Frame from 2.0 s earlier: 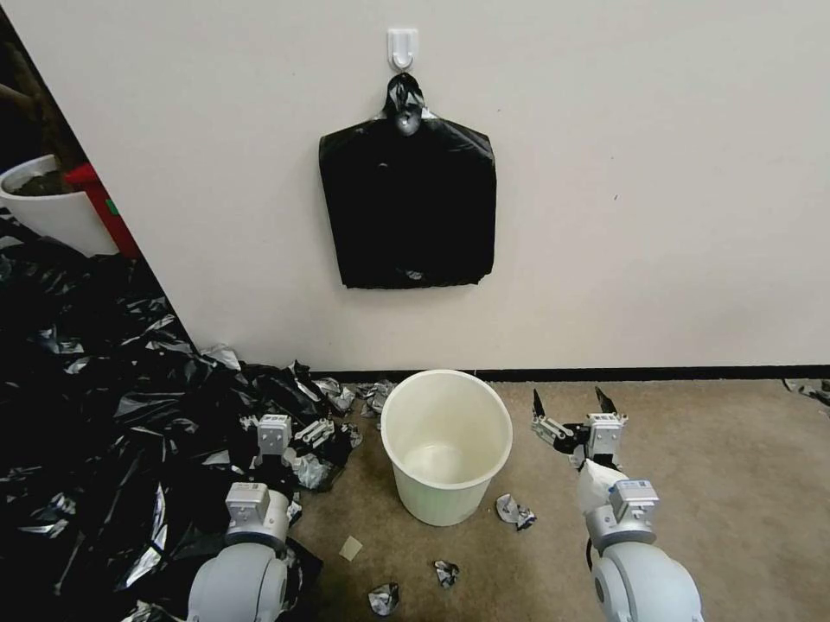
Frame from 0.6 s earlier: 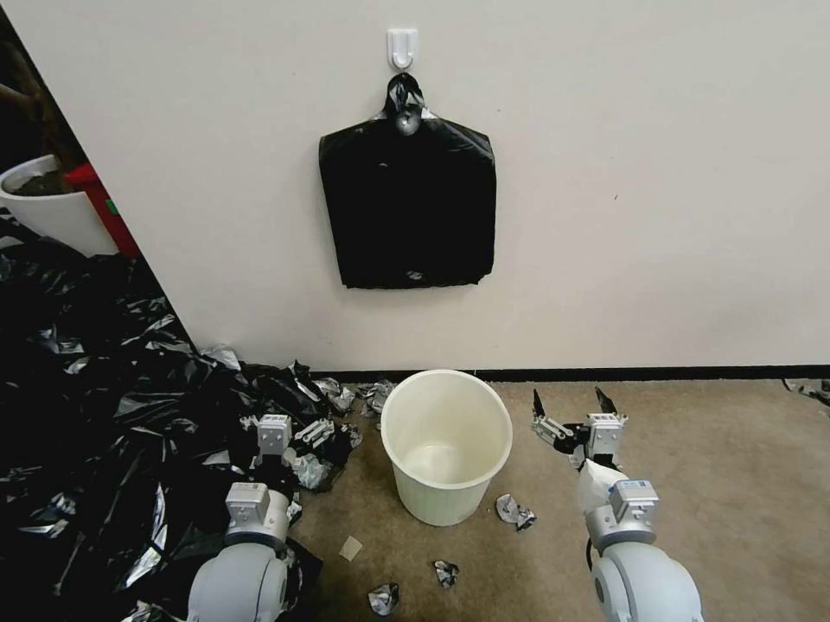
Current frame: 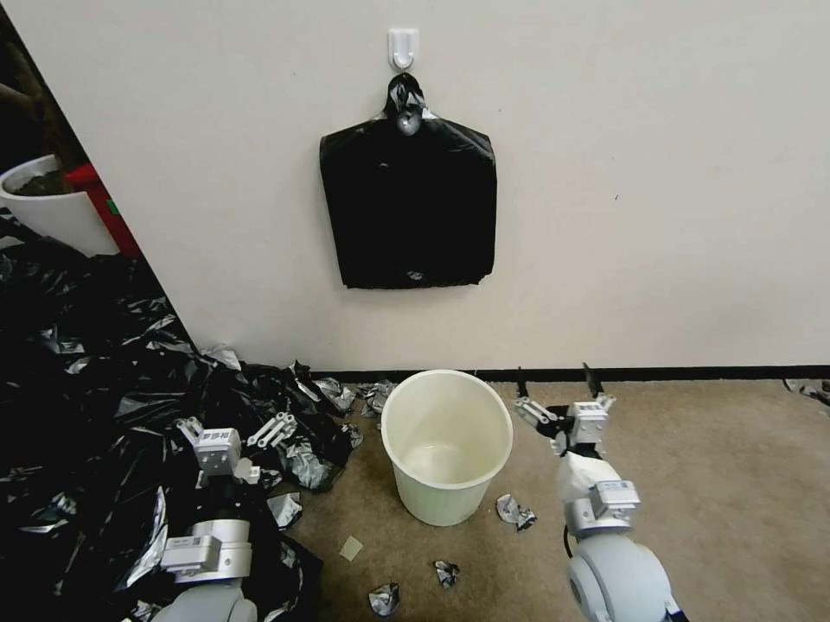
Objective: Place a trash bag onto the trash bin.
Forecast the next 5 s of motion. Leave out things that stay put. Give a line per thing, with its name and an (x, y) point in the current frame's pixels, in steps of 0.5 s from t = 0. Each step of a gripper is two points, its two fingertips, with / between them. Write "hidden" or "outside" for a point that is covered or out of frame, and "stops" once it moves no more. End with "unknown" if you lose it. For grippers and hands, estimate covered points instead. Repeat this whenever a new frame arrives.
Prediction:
robot's left gripper: (213, 385)/(285, 380) (215, 390)/(284, 382) (188, 401)/(262, 392) (183, 410)/(256, 399) (180, 417)/(255, 405) (183, 419)/(257, 408) (183, 419)/(257, 408) (183, 421)/(257, 410) (173, 427)/(247, 415) (177, 426)/(249, 414) (180, 424)/(252, 413)
robot's right gripper: (588, 367)/(524, 370) (489, 278)/(445, 271) (423, 152)/(384, 131) (418, 138)/(378, 115) (419, 127)/(384, 102) (408, 106)/(387, 91) (405, 104)/(401, 100) (406, 103)/(406, 103) (380, 128)/(380, 128) (374, 251)/(374, 251) (370, 303)/(370, 303)

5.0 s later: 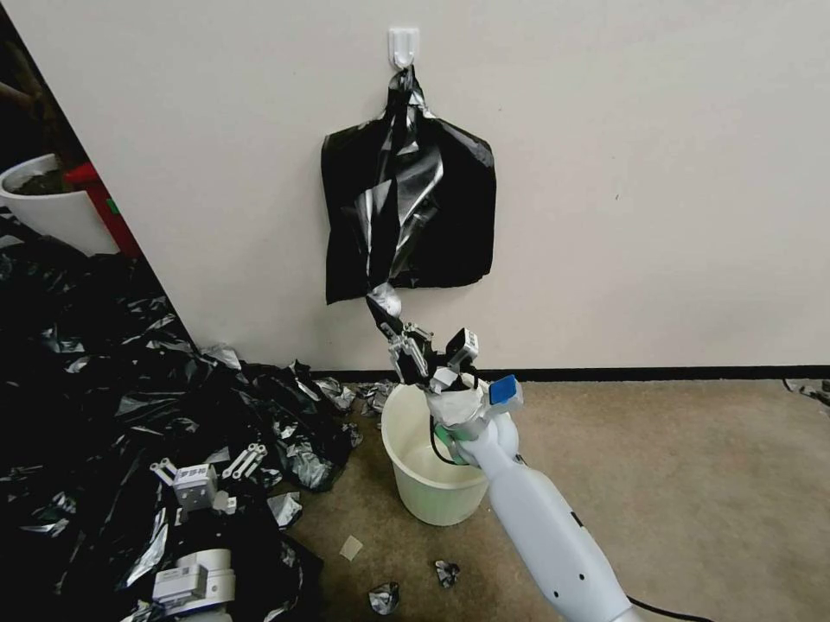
robot's left gripper: (180, 424)/(252, 413) (188, 304)/(262, 310) (224, 144)/(296, 185) (219, 154)/(292, 191) (203, 173)/(276, 206) (209, 177)/(282, 212) (207, 174)/(280, 210) (193, 160)/(270, 195) (194, 153)/(269, 185) (191, 159)/(266, 191) (191, 161)/(267, 194)
robot's right gripper: (370, 303)/(370, 303) (437, 323)/(417, 339) (504, 297)/(452, 322) (475, 204)/(412, 224) (470, 190)/(413, 205) (456, 197)/(407, 215) (449, 206)/(401, 220) (436, 221)/(419, 226) (433, 221)/(433, 221) (434, 208)/(408, 214) (460, 205)/(398, 221)

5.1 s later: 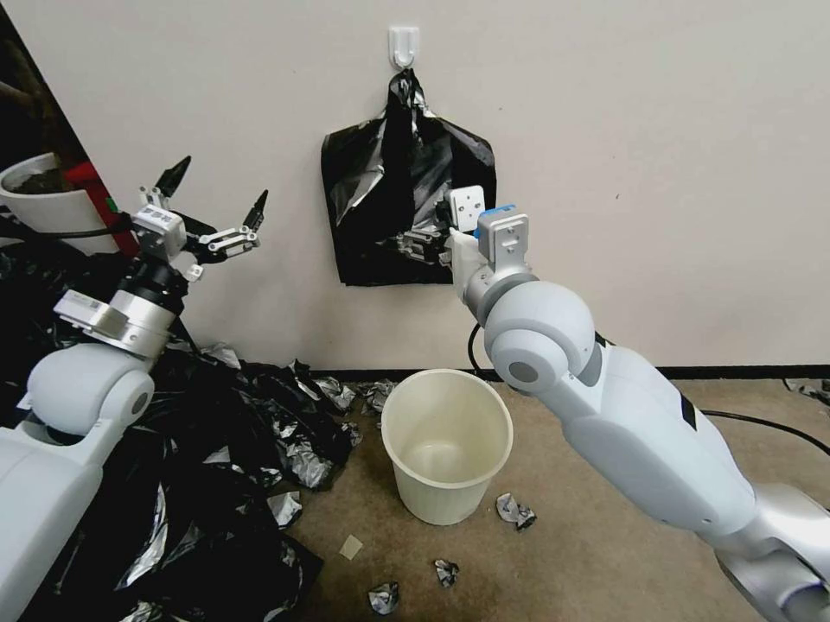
black trash bag: (410, 196) (410, 195) (411, 194) (410, 193) (413, 193) (417, 193) (419, 193) (415, 196) (411, 224) (422, 319) (425, 365)
robot's left gripper: (191, 161)/(266, 194) (186, 157)/(262, 189) (189, 150)/(263, 181) (279, 125)/(331, 168) (344, 140)/(370, 204) (345, 153)/(364, 207) (355, 162)/(364, 179) (339, 179)/(339, 179) (330, 201)/(330, 201) (356, 253)/(356, 253) (365, 307)/(366, 307)
robot's right gripper: (460, 206)/(400, 220) (438, 218)/(414, 224) (417, 207)/(417, 207) (407, 208)/(407, 208) (398, 200)/(398, 200) (387, 190)/(386, 190) (387, 195)/(387, 195) (395, 205)/(395, 206) (421, 248)/(421, 248) (446, 273)/(446, 273) (456, 290)/(456, 290)

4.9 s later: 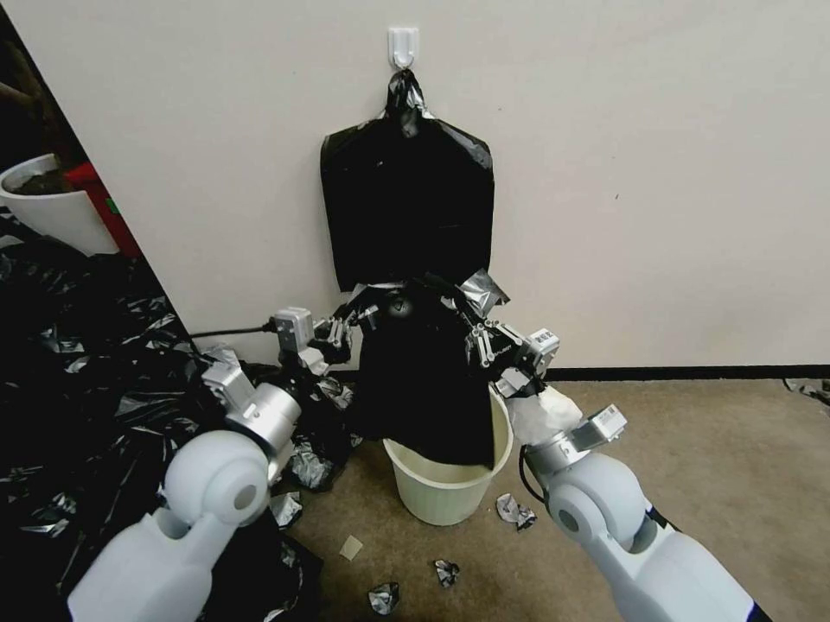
black trash bag: (424, 364) (429, 368) (438, 387) (449, 409) (449, 425) (451, 438) (453, 450) (455, 463) (452, 464) (449, 469) (449, 471)
robot's left gripper: (363, 302)/(363, 302) (371, 334)/(371, 334) (390, 383)/(391, 383) (399, 408)/(399, 408) (387, 434)/(387, 434) (386, 454)/(386, 454) (386, 472)/(386, 472) (388, 464)/(388, 464) (386, 463)/(386, 463) (351, 491)/(379, 495) (327, 480)/(388, 489)
robot's right gripper: (457, 292)/(456, 292) (462, 308)/(461, 308) (462, 347)/(462, 348) (486, 377)/(486, 378) (494, 425)/(493, 425) (508, 460)/(507, 461) (510, 480)/(509, 480) (517, 481)/(517, 481) (515, 469)/(515, 470) (530, 486)/(502, 504) (529, 403)/(471, 439)

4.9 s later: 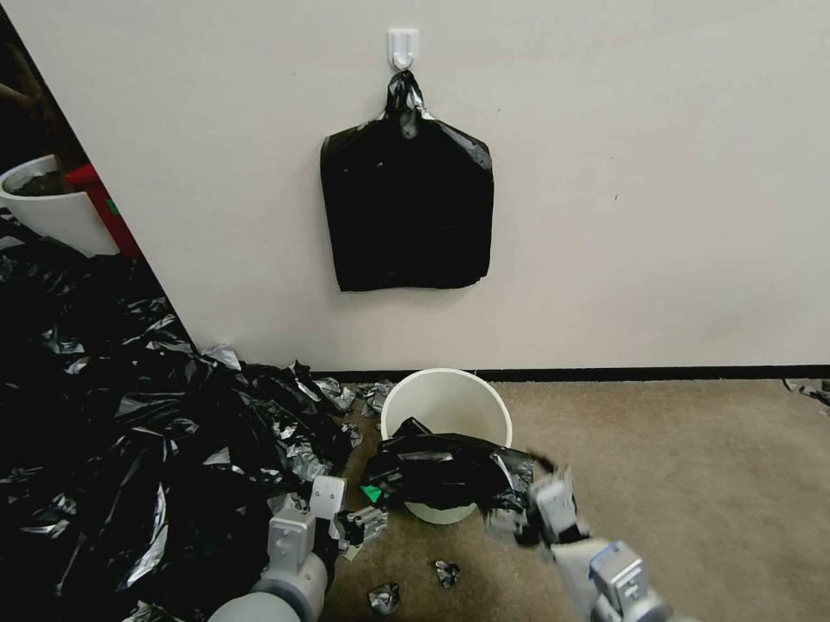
black trash bag: (449, 470) (450, 474) (450, 474) (439, 472) (395, 459) (402, 440) (411, 428) stops
white trash bin: (445, 444) (445, 444) (445, 444) (443, 444) (438, 442) (453, 442) (461, 435) stops
robot's left gripper: (327, 487)/(383, 495) (258, 412)/(325, 411) (211, 407)/(282, 396) (218, 414)/(288, 402) (218, 416)/(287, 403) (225, 414)/(292, 401) (212, 414)/(278, 399) (195, 405)/(258, 388) (259, 415)/(313, 402) (333, 404)/(375, 389) (310, 399)/(354, 387)
robot's right gripper: (528, 453)/(474, 487) (494, 346)/(453, 374) (470, 366)/(447, 390) (464, 376)/(457, 383) (483, 401)/(480, 402) (510, 408)/(505, 407) (526, 358)/(491, 367) (440, 395)/(391, 415) (435, 390)/(410, 400) (432, 389)/(432, 389) (424, 392)/(410, 397)

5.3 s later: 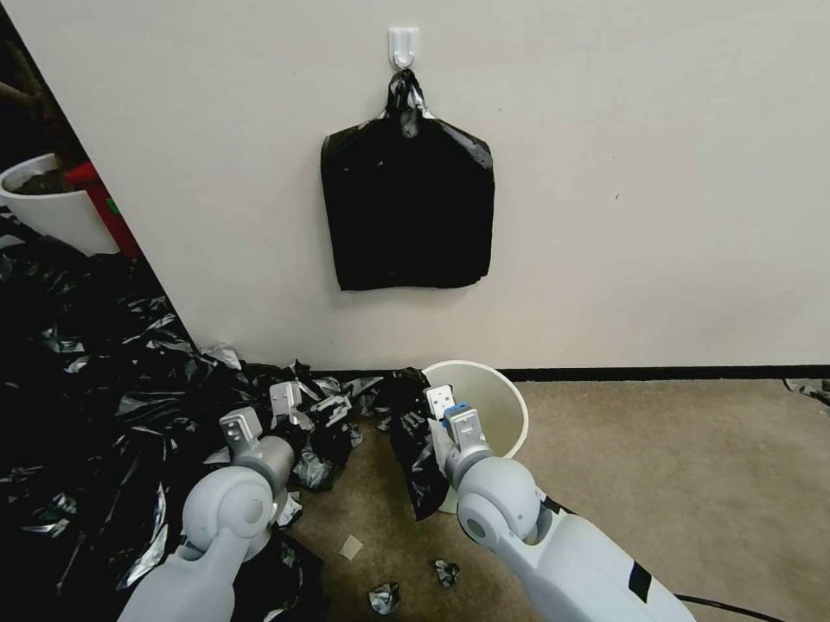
black trash bag: (410, 430) (411, 431) (414, 433) (416, 433) (416, 430) (412, 421) (412, 407) (409, 398) (404, 391) stops
white trash bin: (462, 435) (462, 435) (462, 435) (462, 435) (459, 438) (447, 452) (425, 459) (412, 429) (400, 404) (392, 396) (394, 387)
robot's left gripper: (309, 400)/(353, 388) (319, 404)/(363, 392) (357, 413)/(400, 401) (384, 427)/(424, 414) (397, 427)/(418, 422) (390, 424)/(392, 424) (377, 414)/(380, 416) (359, 369)/(361, 369) (351, 350)/(354, 350) (338, 344)/(341, 344) (342, 348)/(344, 348)
robot's right gripper: (433, 394)/(402, 405) (437, 397)/(420, 404) (438, 395)/(438, 395) (440, 392)/(440, 392) (439, 388)/(439, 388) (443, 362)/(443, 362) (468, 346)/(468, 346) (485, 399)/(485, 399) (459, 459)/(459, 459) (456, 469)/(445, 473) (478, 460)/(440, 483)

